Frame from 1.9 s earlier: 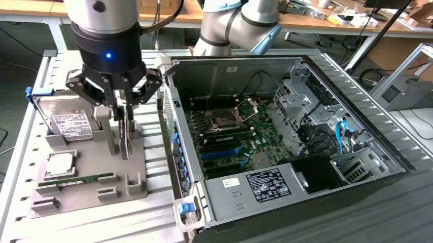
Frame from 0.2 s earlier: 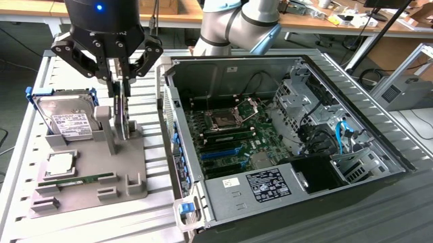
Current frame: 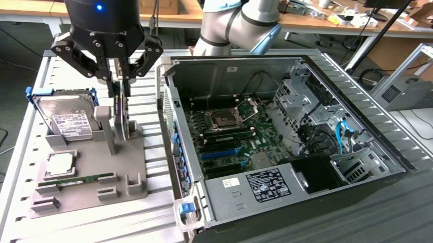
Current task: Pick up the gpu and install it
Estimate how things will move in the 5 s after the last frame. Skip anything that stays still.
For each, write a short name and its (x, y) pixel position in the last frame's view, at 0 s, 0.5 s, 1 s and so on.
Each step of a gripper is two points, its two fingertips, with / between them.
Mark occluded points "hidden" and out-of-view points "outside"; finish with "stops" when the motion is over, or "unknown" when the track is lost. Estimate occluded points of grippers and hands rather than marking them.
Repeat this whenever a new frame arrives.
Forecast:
graphics card: (120, 103) (124, 103) (133, 102) (146, 101) (155, 100) (163, 99) (172, 99) (181, 98) (193, 98) (206, 99) (219, 99)
gripper: (145, 83)/(135, 84) (146, 83)/(136, 83) (155, 82)/(145, 83) (166, 81)/(157, 82) (177, 80)/(167, 81) (187, 79)/(178, 80) (193, 78)/(183, 78) (199, 76)/(190, 76) (215, 75)/(207, 75) (225, 75)/(217, 76) (235, 77)/(227, 77)

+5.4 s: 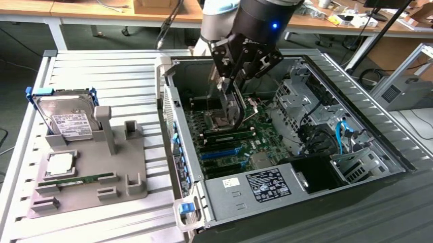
graphics card: (229, 100) (239, 100) (248, 100) (258, 100) (261, 100) (265, 99) (270, 100) (273, 101) stops
gripper: (244, 78)/(236, 78) (256, 80)/(248, 80) (267, 82)/(260, 82) (275, 83)/(268, 83) (276, 83)/(269, 83) (281, 85)/(275, 85) (287, 87)/(281, 87) (288, 90)/(282, 90) (292, 90)/(286, 90) stops

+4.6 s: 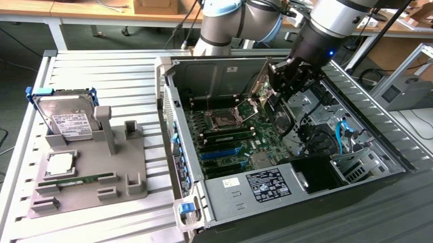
graphics card: (275, 102) (274, 102) (273, 103) (272, 104) (271, 104) (268, 101) (268, 101) (267, 102) (266, 103) stops

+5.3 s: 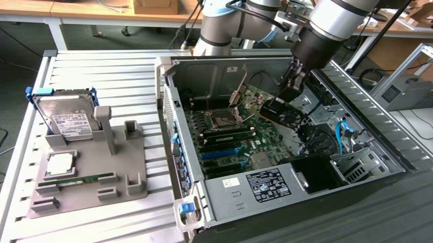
gripper: (287, 90)/(286, 94) (287, 91)/(287, 95) (287, 92)/(288, 96) (287, 92)/(288, 97) (287, 93)/(289, 98) (288, 94)/(290, 98) (288, 94)/(291, 99) (288, 94)/(291, 99) (291, 94)/(294, 99) (290, 93)/(293, 98) (288, 91)/(292, 95)

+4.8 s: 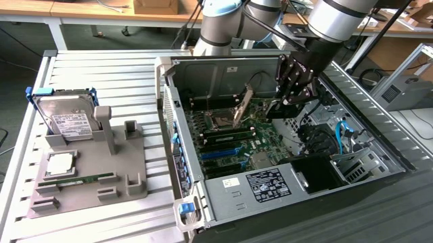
graphics card: (267, 108) (268, 108) (268, 108) (268, 108) (268, 109) (264, 111) (260, 113) (256, 115) (252, 117) (247, 120) (244, 121)
gripper: (288, 91)/(292, 95) (290, 90)/(293, 95) (291, 90)/(294, 95) (291, 91)/(294, 95) (290, 91)/(294, 96) (285, 91)/(288, 96) (280, 92)/(284, 97) (273, 94)/(276, 99) (270, 98)/(273, 103) (268, 101)/(271, 106) (264, 103)/(266, 109)

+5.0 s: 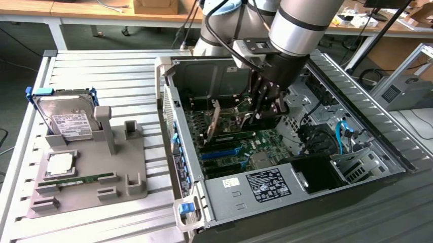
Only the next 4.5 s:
graphics card: (244, 121) (241, 123) (238, 125) (235, 127) (233, 128) (231, 129) (230, 130) stops
gripper: (264, 103)/(266, 109) (262, 105)/(264, 111) (258, 108)/(261, 113) (255, 109)/(258, 114) (253, 111)/(256, 116) (251, 111)/(254, 117) (250, 113)/(253, 118) (249, 114)/(252, 119) stops

